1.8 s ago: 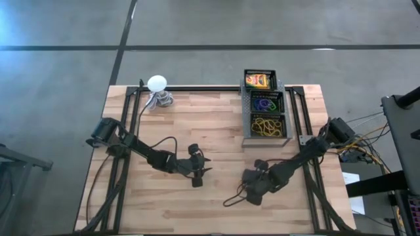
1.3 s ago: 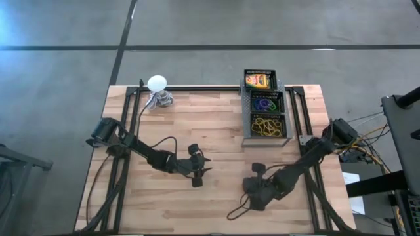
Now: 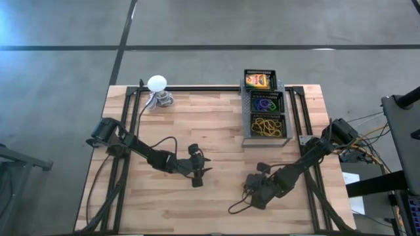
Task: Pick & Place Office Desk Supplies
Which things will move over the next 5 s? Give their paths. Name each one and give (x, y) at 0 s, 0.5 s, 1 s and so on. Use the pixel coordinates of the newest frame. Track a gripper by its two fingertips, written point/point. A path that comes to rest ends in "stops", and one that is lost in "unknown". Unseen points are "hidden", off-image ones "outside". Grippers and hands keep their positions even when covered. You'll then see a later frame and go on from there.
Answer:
black hair tie: (246, 187) (248, 187) hidden (247, 151) hidden hidden hidden (266, 105) stops
robot's right gripper: (251, 187)/(251, 184) (252, 187)/(253, 182) (252, 178)/(252, 178) (249, 157)/(250, 156) (266, 101)/(266, 101) (273, 96)/(273, 96) (268, 98)/(272, 94) (246, 143)/(248, 137) (252, 187)/(254, 181) (245, 190)/(247, 183) (248, 191)/(248, 191)

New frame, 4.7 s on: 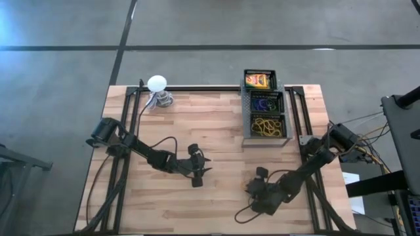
black basket of yellow rubber bands: (268, 126) (268, 126) (268, 126) (268, 126) (268, 126) (266, 126) (259, 125) stops
yellow rubber band: (247, 186) (242, 183) (246, 151) (255, 129) (259, 126) (258, 127) (252, 132) (250, 136) stops
robot's right gripper: (247, 190)/(248, 186) (243, 191)/(243, 191) (249, 151)/(249, 151) (262, 127)/(262, 127) (268, 126)/(269, 124) (270, 140)/(271, 135) (266, 176)/(265, 175) (267, 168)/(267, 168) (257, 160)/(257, 160) (258, 139)/(259, 136) (261, 124)/(263, 117)

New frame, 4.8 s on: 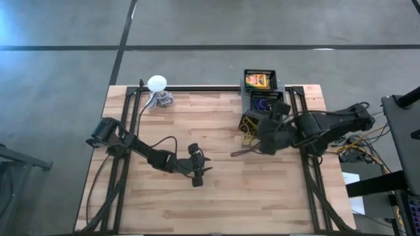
black basket of yellow rubber bands: (258, 127) (258, 127) (258, 127) (250, 143) (240, 182) (232, 198) (224, 193) stops
yellow rubber band: (250, 136) (250, 136) (251, 138) hidden hidden hidden hidden hidden hidden (257, 163) hidden
robot's left gripper: (211, 160)/(212, 167) (211, 160)/(212, 167) (211, 160)/(212, 167) (211, 161)/(212, 168) (203, 158)/(204, 166) (200, 160)/(201, 168) stops
robot's right gripper: (260, 128)/(263, 121) (263, 122)/(265, 115) (265, 119)/(265, 119) (259, 127)/(259, 127) (244, 174)/(244, 174) (237, 187)/(237, 187) (229, 184)/(230, 181) (225, 195)/(224, 188) (215, 204)/(215, 198) (215, 203)/(214, 201) (216, 190)/(216, 190)

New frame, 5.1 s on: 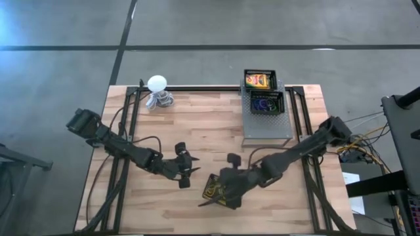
yellow rubber band: hidden hidden hidden (257, 163) (257, 163) (257, 163) (245, 170) (230, 180) (223, 186) (222, 187) (220, 188)
robot's right gripper: (218, 183)/(218, 183) (219, 190)/(219, 190) (229, 197)/(229, 190) (260, 182)/(261, 176) (250, 168)/(252, 162) (256, 165)/(257, 161) (249, 176)/(249, 175) (232, 176)/(232, 176) (220, 191)/(220, 191) (223, 177)/(224, 171) (230, 213)/(227, 205)

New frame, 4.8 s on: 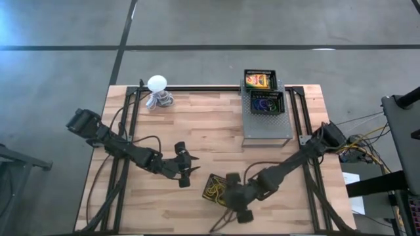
robot's right gripper: (228, 205)/(226, 198) (232, 213)/(229, 206) (230, 210)/(227, 206) (225, 206)/(225, 206) (224, 188)/(224, 185) (210, 200)/(209, 191) (206, 201)/(205, 194) (217, 185)/(217, 185) (222, 189)/(222, 185) (231, 181)/(233, 175) (231, 177)/(231, 174)

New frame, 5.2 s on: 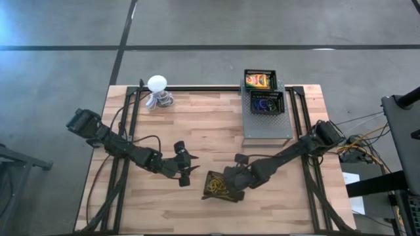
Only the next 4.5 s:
black basket of yellow rubber bands: (222, 187) (235, 168) (256, 138) (265, 131) (267, 127) (268, 126) stops
yellow rubber band: (219, 186) (230, 167) (253, 138) (260, 131) (261, 127) (261, 125) stops
robot's right gripper: (230, 177)/(230, 176) (242, 159)/(242, 159) (267, 126)/(267, 126) (272, 122)/(272, 121) (274, 116)/(274, 116) (276, 113)/(276, 109) (268, 125)/(270, 120) (273, 149)/(273, 147) (280, 141)/(280, 139) (279, 143)/(280, 142)

